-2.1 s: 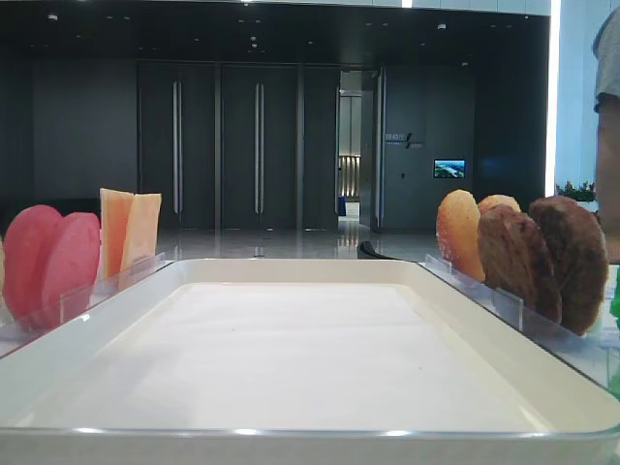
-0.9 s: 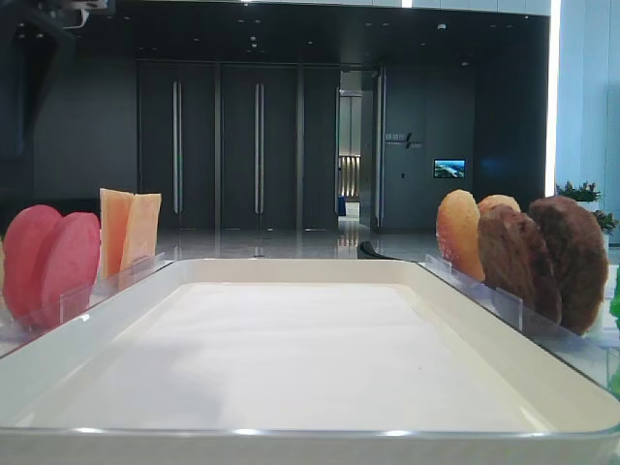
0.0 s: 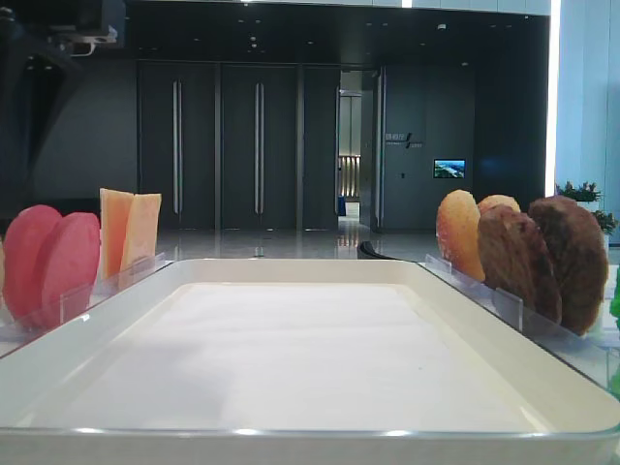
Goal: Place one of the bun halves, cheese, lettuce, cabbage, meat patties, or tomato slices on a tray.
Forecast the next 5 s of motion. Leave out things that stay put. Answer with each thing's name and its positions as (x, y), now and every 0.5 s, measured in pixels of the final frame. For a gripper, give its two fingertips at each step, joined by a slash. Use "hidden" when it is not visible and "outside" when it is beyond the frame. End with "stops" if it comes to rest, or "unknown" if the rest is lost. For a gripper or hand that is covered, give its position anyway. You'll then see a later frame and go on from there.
toasted bottom bun half: (2, 273) (2, 273) (2, 273) (3, 257) (14, 203) (61, 193) (176, 152) (245, 126) (257, 152) (264, 205) (283, 256)
robot's left gripper: outside outside outside outside outside (3, 163)/(32, 159) (127, 146)/(153, 136) (197, 123)/(221, 109) (211, 161)/(233, 144) (247, 235)/(267, 218) (268, 293)/(287, 277)

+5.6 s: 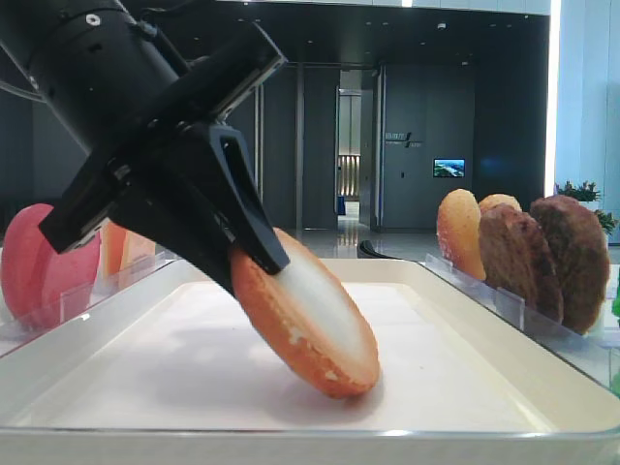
toasted bottom bun half: (305, 313) (307, 316) (306, 320) (296, 327) (287, 337) (278, 362) (274, 376) stops
robot's left gripper: (275, 318)/(294, 302) (273, 331)/(292, 315) (273, 332)/(292, 316) (259, 343)/(297, 313) (228, 367)/(310, 304) (191, 357)/(290, 289) (153, 317)/(255, 253) (46, 187)/(149, 137) outside/(11, 34) outside outside

